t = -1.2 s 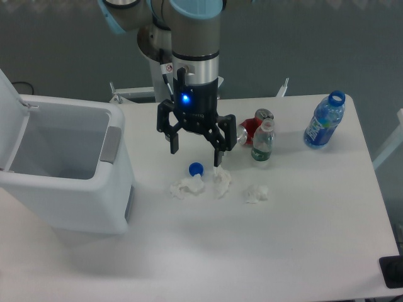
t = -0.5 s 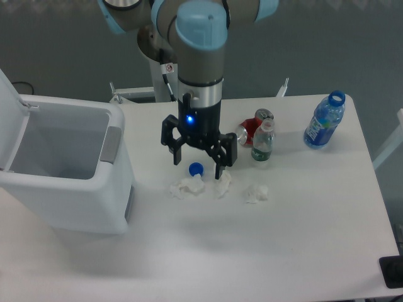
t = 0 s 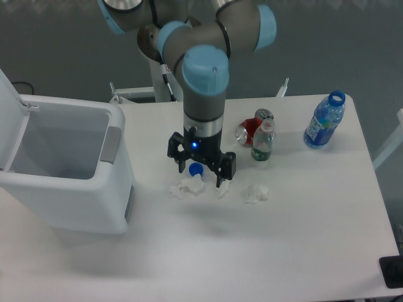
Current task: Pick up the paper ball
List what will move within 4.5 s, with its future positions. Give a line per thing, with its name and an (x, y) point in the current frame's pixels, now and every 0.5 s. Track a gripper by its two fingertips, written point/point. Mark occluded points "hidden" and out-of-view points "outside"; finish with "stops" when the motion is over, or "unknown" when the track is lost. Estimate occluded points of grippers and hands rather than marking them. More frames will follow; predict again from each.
white crumpled paper ball: (188, 186) (188, 186) (188, 186) (188, 186) (188, 186) (188, 187) (193, 189) (200, 192) (208, 192) (212, 191)
gripper: (217, 181)/(183, 168) (228, 183)/(196, 171) (223, 185)/(193, 170) (200, 196)/(176, 174) (198, 196)/(179, 172) (196, 195)/(180, 175) (190, 189)/(190, 188) (194, 191)/(194, 191) (199, 190)/(199, 190) (204, 181)/(204, 181)

